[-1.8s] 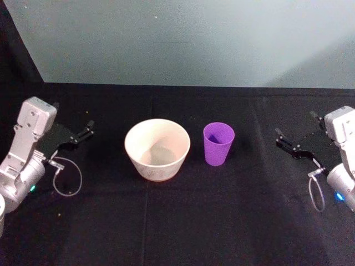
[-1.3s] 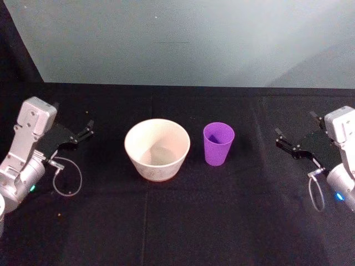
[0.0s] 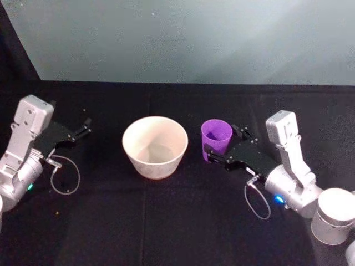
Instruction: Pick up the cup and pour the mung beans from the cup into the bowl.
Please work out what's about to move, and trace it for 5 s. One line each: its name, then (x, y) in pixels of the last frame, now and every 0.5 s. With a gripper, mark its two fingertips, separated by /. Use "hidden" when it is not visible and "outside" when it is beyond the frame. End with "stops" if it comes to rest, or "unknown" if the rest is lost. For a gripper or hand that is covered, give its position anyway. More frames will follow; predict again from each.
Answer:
purple plastic cup: (216, 140) (216, 133) (217, 126) (217, 121) (218, 120) (217, 120) (217, 120) (218, 119) stops
right gripper: (206, 146)/(233, 126) (205, 138)/(231, 119) (204, 130)/(229, 112) (203, 124)/(228, 108) (204, 123)/(229, 106) (203, 122)/(229, 106) (203, 122)/(229, 106) (204, 121)/(229, 105) stops

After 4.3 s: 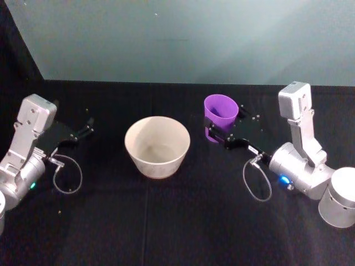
purple plastic cup: (220, 117) (220, 118) (220, 120) (217, 120) (215, 121) (201, 114) (187, 111) (177, 113) (174, 112) (172, 113) (171, 114)
green mung beans: hidden hidden hidden hidden hidden hidden hidden hidden (168, 121) (165, 124) (163, 127)
right gripper: (206, 120)/(231, 104) (206, 120)/(231, 104) (206, 122)/(231, 106) (203, 122)/(229, 106) (201, 125)/(225, 106) (193, 121)/(207, 99) (183, 121)/(188, 96) (177, 125)/(172, 98) (177, 125)/(165, 100) (177, 125)/(163, 101) (177, 125)/(161, 103)

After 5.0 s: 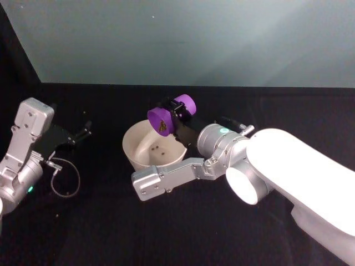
purple plastic cup: (171, 114) (171, 114) (171, 114) (172, 113) (173, 113) (173, 114) (172, 114) (166, 114) (164, 113) (170, 105) (181, 99)
green mung beans: (163, 127) (160, 132) (158, 141) (158, 147) (158, 150) (157, 153) stops
right gripper: (177, 125)/(161, 103) (177, 125)/(160, 103) (177, 125)/(160, 103) (178, 124)/(161, 102) (180, 123)/(161, 103) (180, 123)/(160, 106) (180, 122)/(158, 108) (177, 119)/(150, 113) (175, 117)/(146, 115) (179, 111)/(153, 103) (183, 107)/(174, 85)

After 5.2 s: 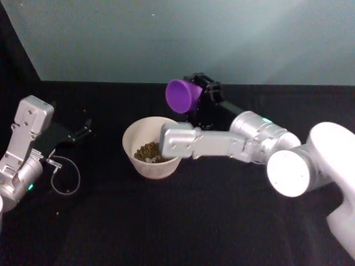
purple plastic cup: (186, 97) (199, 104) (205, 108) (216, 116) (224, 127) (219, 135) (218, 139) (216, 141) stops
right gripper: (185, 107)/(185, 78) (192, 115)/(207, 88) (196, 118)/(214, 91) (203, 123)/(226, 101) (210, 131)/(235, 114) (206, 138)/(230, 122) (205, 142)/(229, 123) (205, 131)/(231, 110) (212, 116)/(241, 96) (227, 120)/(256, 102) (241, 124)/(271, 108)

